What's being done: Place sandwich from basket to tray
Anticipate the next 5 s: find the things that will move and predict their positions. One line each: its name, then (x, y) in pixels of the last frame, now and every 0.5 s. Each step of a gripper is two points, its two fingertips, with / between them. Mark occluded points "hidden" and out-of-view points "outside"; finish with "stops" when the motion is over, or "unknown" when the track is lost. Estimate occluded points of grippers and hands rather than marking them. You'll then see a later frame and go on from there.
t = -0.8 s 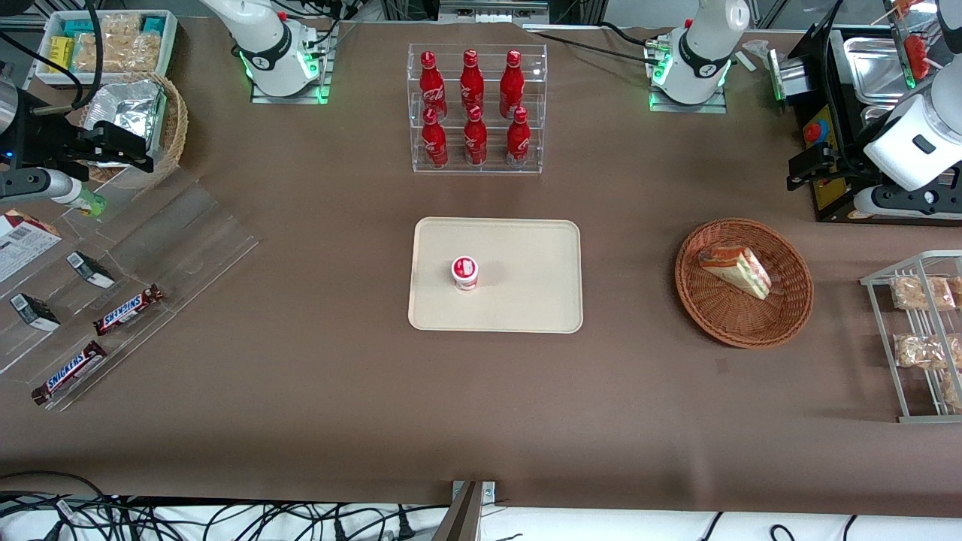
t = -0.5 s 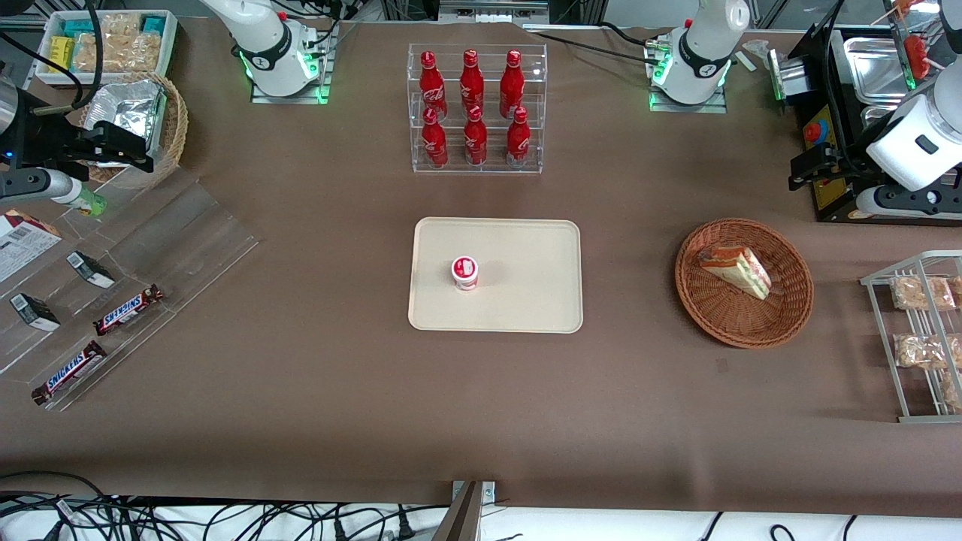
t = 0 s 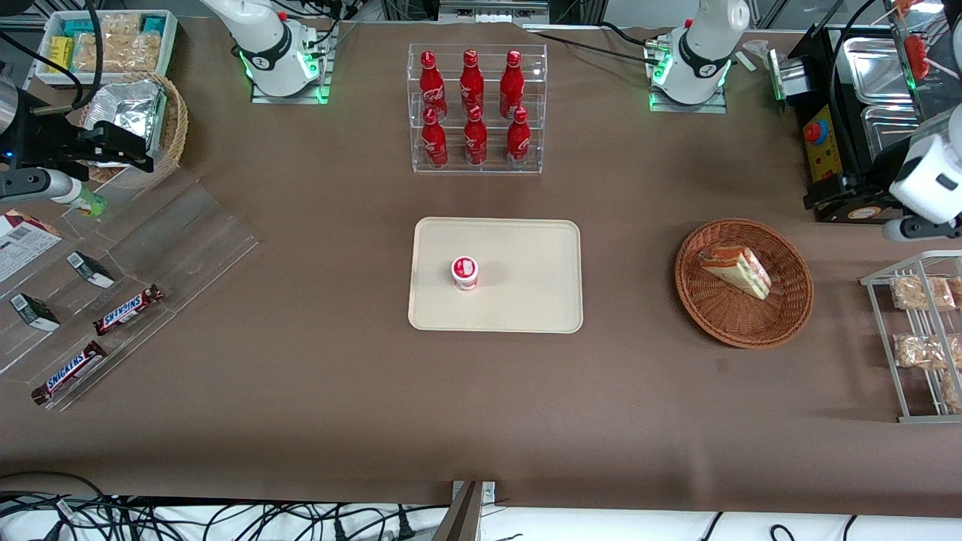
wrapped triangular sandwich: (737, 270) (737, 270) (737, 270) (737, 270) (737, 270) (736, 270) (715, 264) (694, 259) (673, 253) (598, 254) (553, 267)
gripper: (807, 202)/(863, 197) (774, 243)/(816, 222) (750, 261)/(781, 234) (735, 275)/(759, 247) (727, 277)/(749, 249) (730, 272)/(741, 258) (740, 261)/(748, 254) (753, 245)/(763, 242) (668, 234)/(678, 234) (584, 230)/(594, 230) (541, 250)/(550, 250)

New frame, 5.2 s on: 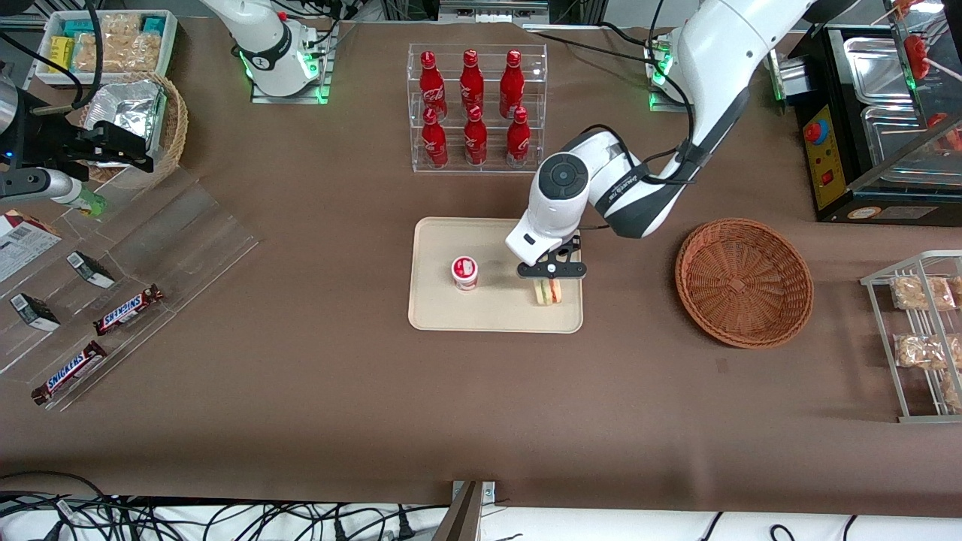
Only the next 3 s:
gripper: (538, 258)/(546, 258) (539, 263)/(547, 263) (529, 264)/(559, 264) (531, 270)/(574, 264) (605, 300)/(652, 282) (672, 300)/(719, 274) (745, 268)/(797, 249)

